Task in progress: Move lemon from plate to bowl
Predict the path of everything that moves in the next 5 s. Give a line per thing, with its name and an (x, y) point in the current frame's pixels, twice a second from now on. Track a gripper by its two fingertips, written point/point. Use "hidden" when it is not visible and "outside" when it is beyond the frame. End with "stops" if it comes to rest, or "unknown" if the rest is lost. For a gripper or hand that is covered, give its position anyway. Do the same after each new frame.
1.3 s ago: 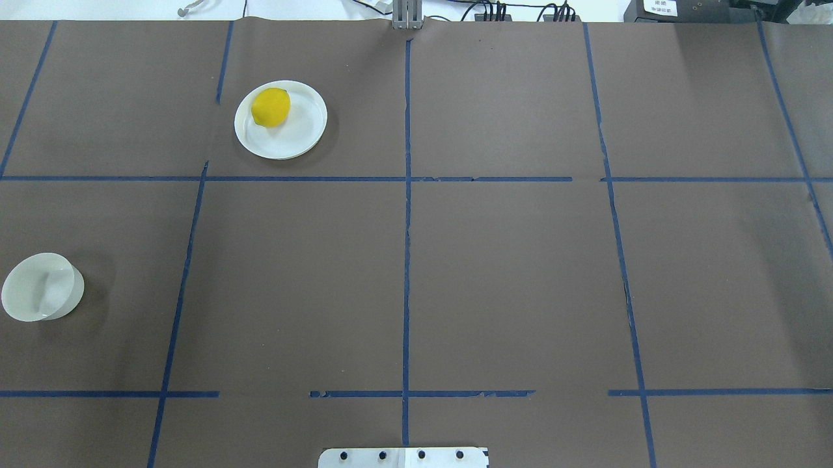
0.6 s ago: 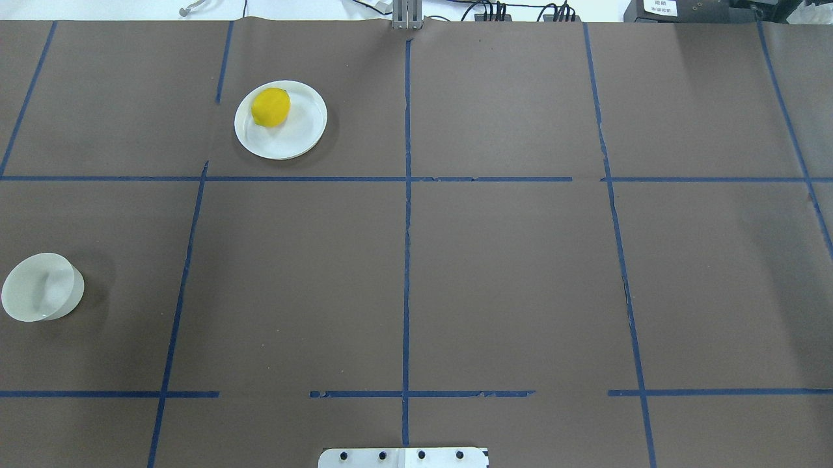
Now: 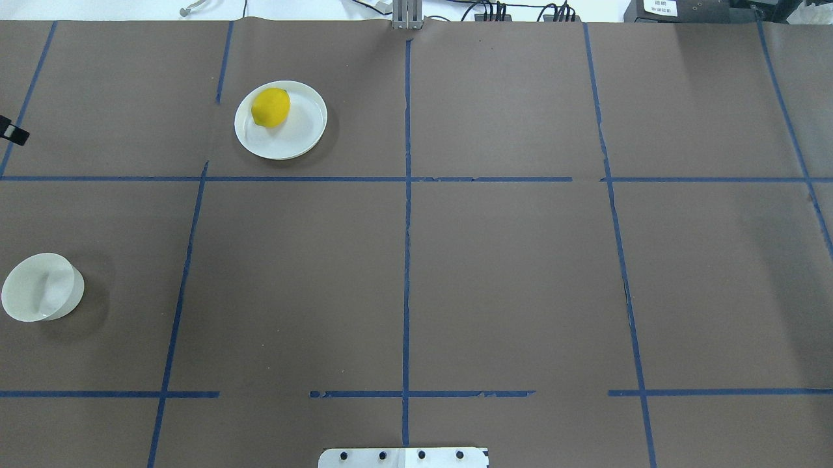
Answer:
yellow lemon: (271, 107) (271, 107) (271, 107) (271, 107) (271, 107) (271, 107) (271, 106) (271, 105) (192, 91) (66, 163) hidden
black robot gripper: outside (115, 143)/(57, 127) (208, 94)/(157, 83) (258, 83)/(209, 75) (280, 99)/(233, 92) (291, 113)/(246, 107) (292, 115)/(250, 108) (290, 113)/(251, 107) (217, 96)/(169, 88) (96, 172)/(39, 162) outside

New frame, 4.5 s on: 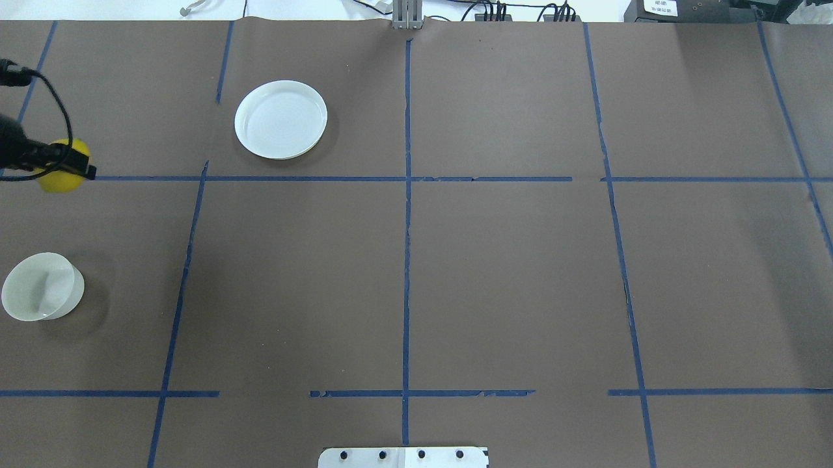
yellow lemon: (62, 165) hidden hidden (12, 276) (30, 281) (46, 286) stops
black robot gripper: (92, 174)/(35, 164) outside outside (40, 281)/(0, 273) (49, 279)/(7, 273) (52, 275)/(11, 271) (29, 264)/(0, 261) outside outside outside outside

